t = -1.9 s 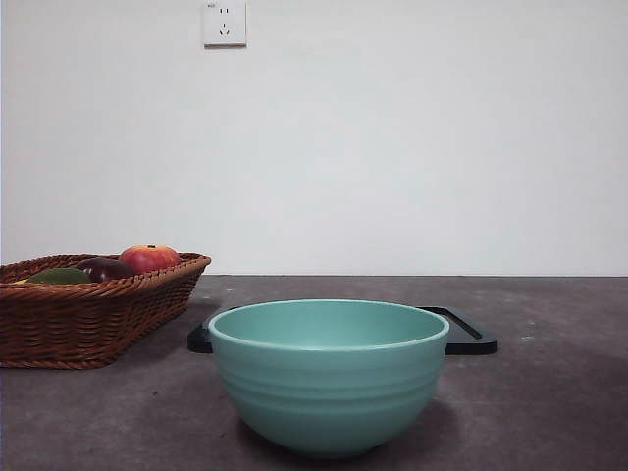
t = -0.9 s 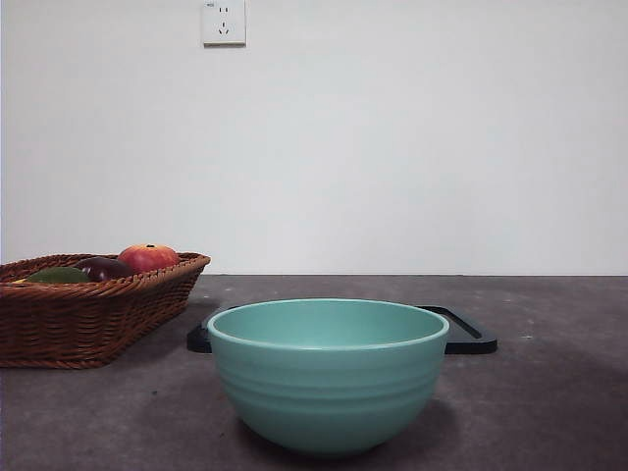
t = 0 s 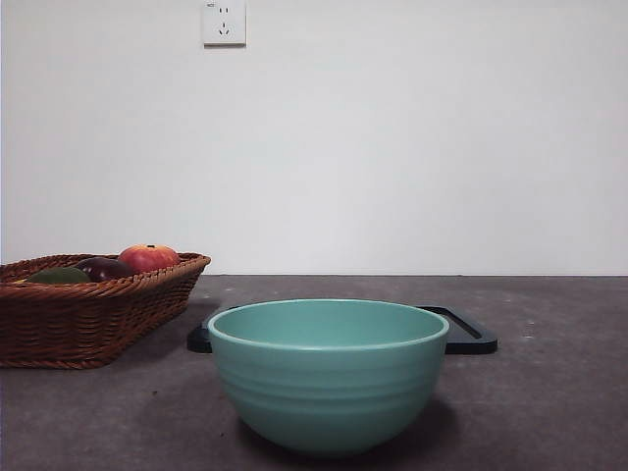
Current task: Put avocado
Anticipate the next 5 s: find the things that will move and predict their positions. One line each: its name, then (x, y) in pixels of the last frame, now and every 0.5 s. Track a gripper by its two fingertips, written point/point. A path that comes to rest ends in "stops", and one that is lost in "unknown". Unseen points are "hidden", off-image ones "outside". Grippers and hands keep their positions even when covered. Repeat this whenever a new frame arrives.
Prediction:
green avocado: (57, 292) (57, 292) (57, 292) (57, 292) (57, 292) (45, 294) (35, 244) (101, 132) (239, 152) (317, 281) (322, 332)
left gripper: outside (37, 37)/(83, 0) (4, 92)/(69, 5) (1, 182)/(71, 135) (0, 277)/(87, 257) (6, 319)/(88, 306) (10, 268)/(79, 260) (95, 176)/(159, 147) (228, 196)/(310, 168) (296, 318)/(386, 307) (302, 367)/(388, 363)
right gripper: outside (555, 0)/(603, 38) (568, 1)/(626, 79) outside outside outside outside outside outside outside outside

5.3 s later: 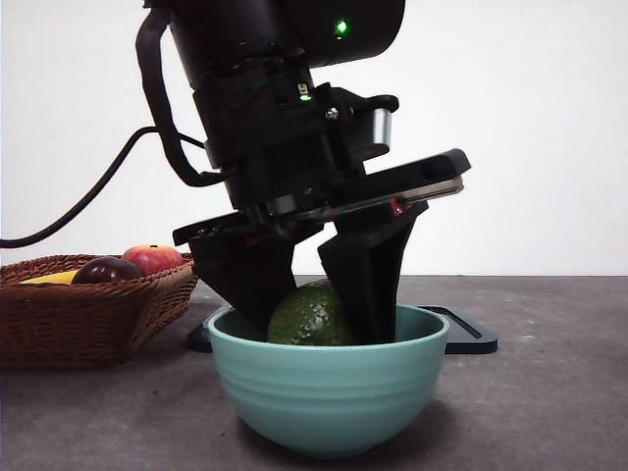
green avocado: (320, 333) (309, 355) (319, 363) (319, 363) (324, 363) (321, 363) (333, 359) (328, 257) (324, 263) (323, 293) (322, 293)
teal bowl: (329, 376) (311, 371) (326, 378) (326, 378) (326, 378) (326, 378) (334, 372) (320, 265) (320, 266) (326, 295) (326, 295)
left gripper: (299, 367)/(384, 365) (267, 373)/(404, 354) (280, 163)/(413, 113) outside outside outside outside outside outside outside outside
right gripper: outside outside (569, 1)/(626, 84) (563, 5)/(622, 91) (496, 61)/(582, 147) (397, 294)/(509, 329) (406, 371)/(455, 380) (383, 264)/(394, 266) (371, 266)/(378, 268) (375, 214)/(437, 222) (502, 114)/(580, 124)

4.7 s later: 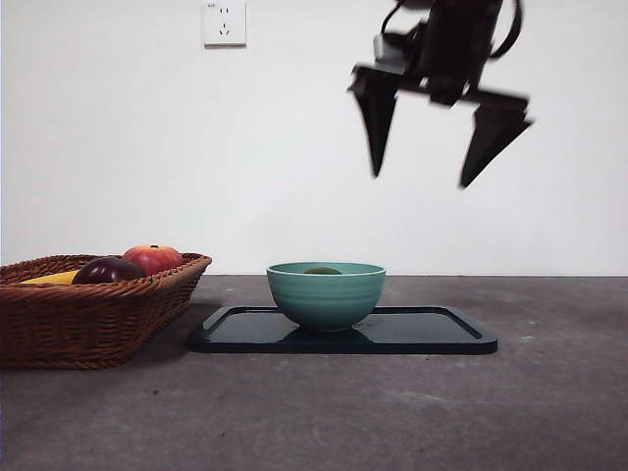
right gripper: (376, 177)/(463, 187) (554, 88)/(626, 98) outside outside outside outside outside outside outside outside outside

